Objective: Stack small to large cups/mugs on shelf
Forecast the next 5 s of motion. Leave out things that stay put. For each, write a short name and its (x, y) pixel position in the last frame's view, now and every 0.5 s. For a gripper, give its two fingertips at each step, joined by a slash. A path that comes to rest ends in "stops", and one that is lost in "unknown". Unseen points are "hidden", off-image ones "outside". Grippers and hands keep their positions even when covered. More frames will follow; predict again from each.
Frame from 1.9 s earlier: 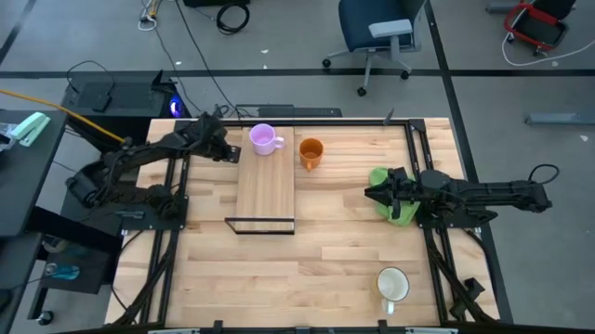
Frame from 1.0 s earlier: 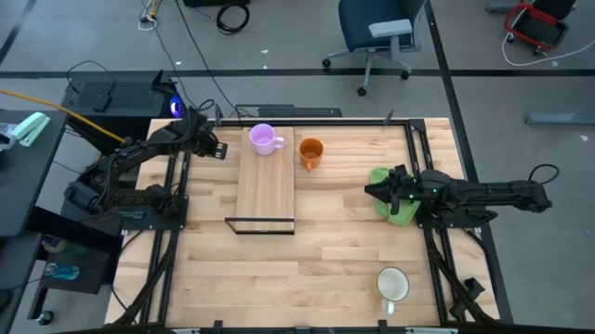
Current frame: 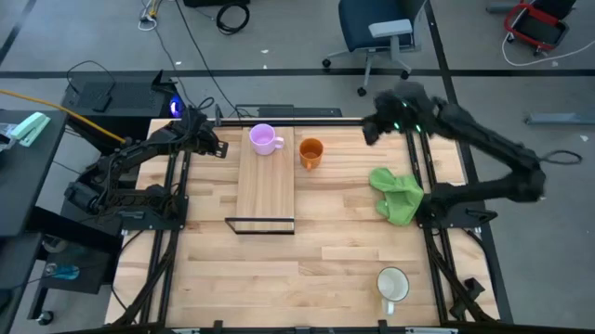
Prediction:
orange mug: (311, 153) (311, 153) (311, 153) (311, 153) (311, 153) (311, 153) (311, 153) (311, 154) (312, 154) (314, 143) (320, 135)
robot's right gripper: (357, 123)/(360, 120) (343, 114)/(347, 112) (324, 129)/(327, 128) (319, 134)/(323, 132) (318, 141)/(323, 138) (318, 144)/(322, 142) (317, 147)/(322, 144) (319, 148)/(322, 147) (319, 147)/(320, 146) (321, 134)/(321, 134) (325, 118)/(326, 118)

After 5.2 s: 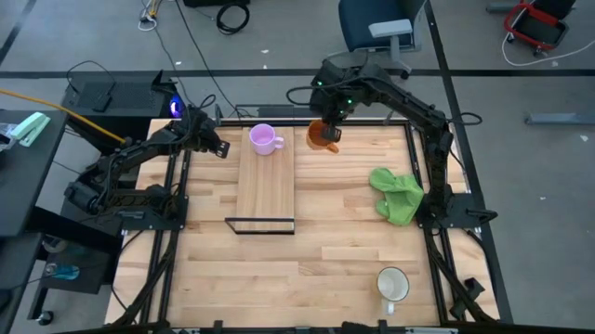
orange mug: (321, 135) (304, 146) (291, 163) (285, 170) (283, 172) stops
robot's right gripper: (323, 123)/(323, 123) (304, 132)/(304, 132) (289, 151)/(289, 151) (282, 158)/(282, 157) (281, 159)/(281, 159) (280, 159)/(280, 158) (279, 158)/(279, 157) (279, 160)/(278, 158) (279, 160)/(278, 158) (277, 163)/(276, 159) (277, 159)/(277, 154)

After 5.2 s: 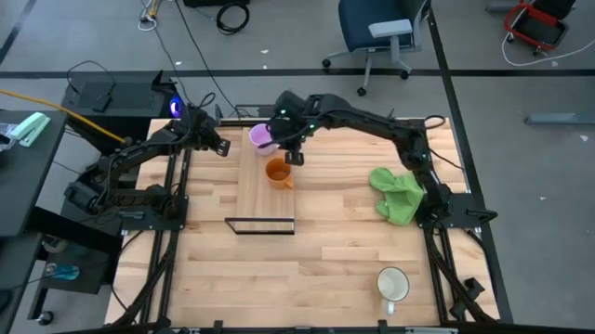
robot's left gripper: (222, 140)/(223, 140) (222, 140)/(223, 140) (222, 141)/(222, 141) (222, 140)/(222, 141) (222, 140)/(223, 140) (222, 140)/(223, 140) (222, 140)/(223, 140) (231, 147)/(232, 147) (243, 161)/(244, 161) (249, 164)/(249, 165) (252, 162)/(252, 162)
robot's right gripper: (278, 150)/(278, 146) (291, 178)/(291, 177) (293, 182)/(293, 182) (295, 191)/(295, 191) (290, 191)/(290, 191) (290, 189)/(290, 189) (291, 178)/(291, 178) (293, 176)/(293, 176) (294, 175)/(294, 175) (298, 174)/(298, 174) (301, 169)/(301, 169)

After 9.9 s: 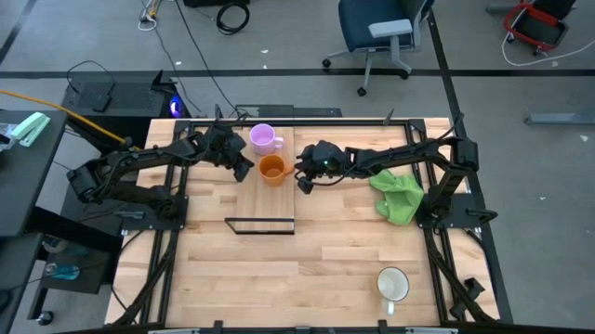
robot's right gripper: (295, 166)/(295, 166) (295, 168)/(295, 168) (293, 168)/(293, 168) (290, 168)/(290, 168) (293, 166)/(293, 166) (289, 170)/(289, 170) (289, 167)/(289, 167) (283, 163)/(283, 163) (281, 164)/(281, 164) stops

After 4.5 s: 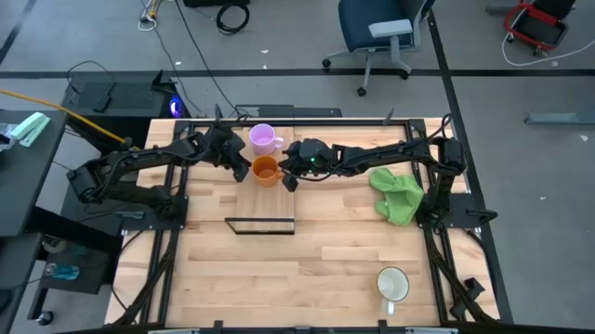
robot's right gripper: (278, 165)/(278, 165) (278, 166)/(278, 166) (274, 163)/(274, 163) (283, 171)/(283, 171) (281, 177)/(281, 177) (281, 178)/(281, 178) (283, 182)/(283, 182) (280, 180)/(280, 180) (282, 172)/(282, 172) stops

